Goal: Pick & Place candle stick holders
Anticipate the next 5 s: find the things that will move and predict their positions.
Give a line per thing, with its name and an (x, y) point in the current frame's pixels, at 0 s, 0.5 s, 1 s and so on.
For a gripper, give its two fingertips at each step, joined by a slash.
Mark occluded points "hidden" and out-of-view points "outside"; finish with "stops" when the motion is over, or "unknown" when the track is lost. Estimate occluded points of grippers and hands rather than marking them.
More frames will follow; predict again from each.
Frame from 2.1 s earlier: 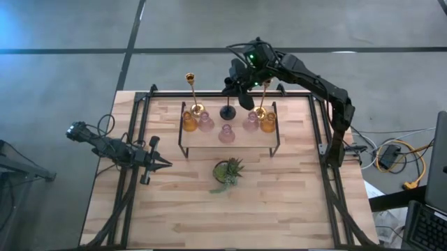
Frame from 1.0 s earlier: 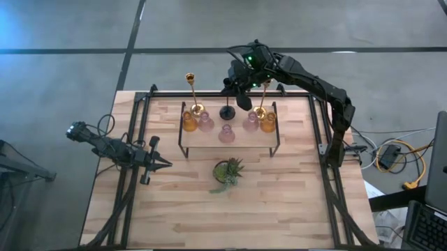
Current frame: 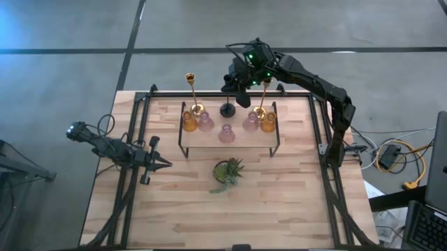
robot's right gripper: (221, 90)/(221, 90) (221, 91)/(221, 91) (221, 91)/(221, 90) (221, 91)/(221, 90) (221, 91)/(221, 89) (221, 92)/(221, 87) (221, 91)/(221, 84) (222, 92)/(222, 83) (224, 84)/(224, 74) (230, 82)/(229, 71) (231, 90)/(230, 78)

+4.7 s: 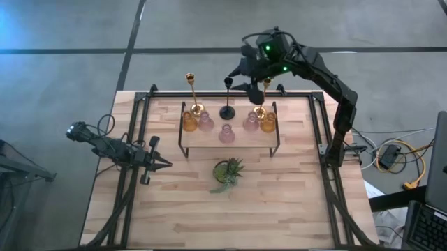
robot's right gripper: (231, 88)/(229, 77) (231, 89)/(230, 78) (234, 95)/(233, 84) (242, 113)/(243, 103) (233, 121)/(238, 114) (225, 109)/(231, 106) (224, 106)/(230, 103) (221, 101)/(229, 97) (225, 94)/(232, 92) (225, 90)/(231, 88) (227, 88)/(230, 87)

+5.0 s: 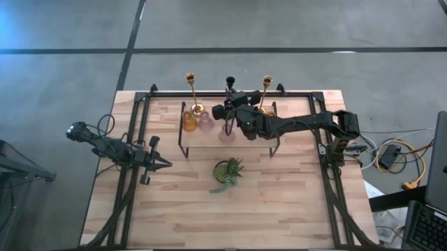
robot's right gripper: (227, 88)/(230, 87) (227, 87)/(228, 87) (228, 88)/(228, 88) (228, 90)/(228, 89) (228, 90)/(228, 89) (224, 91)/(231, 89) (225, 95)/(233, 91) (228, 99)/(236, 95) (234, 112)/(241, 107) (256, 139)/(258, 135) (280, 147)/(280, 147)

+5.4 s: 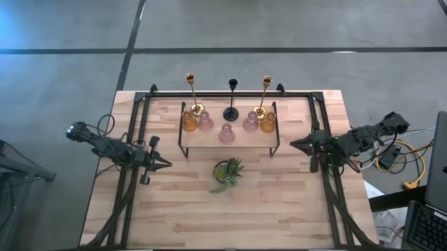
robot's left gripper: (172, 164)/(171, 165) (172, 164)/(171, 165) (172, 164)/(171, 165) (172, 164)/(171, 165) (172, 164)/(171, 165) (172, 164)/(171, 165) (174, 153)/(174, 154) stops
robot's right gripper: (289, 144)/(289, 144) (292, 146)/(292, 146) (286, 151)/(286, 151) (283, 148)/(283, 148) (283, 145)/(283, 145) (290, 122)/(290, 122) (291, 121)/(291, 121) (291, 121)/(291, 121) (291, 121)/(291, 121) (291, 121)/(291, 121) (285, 130)/(285, 130)

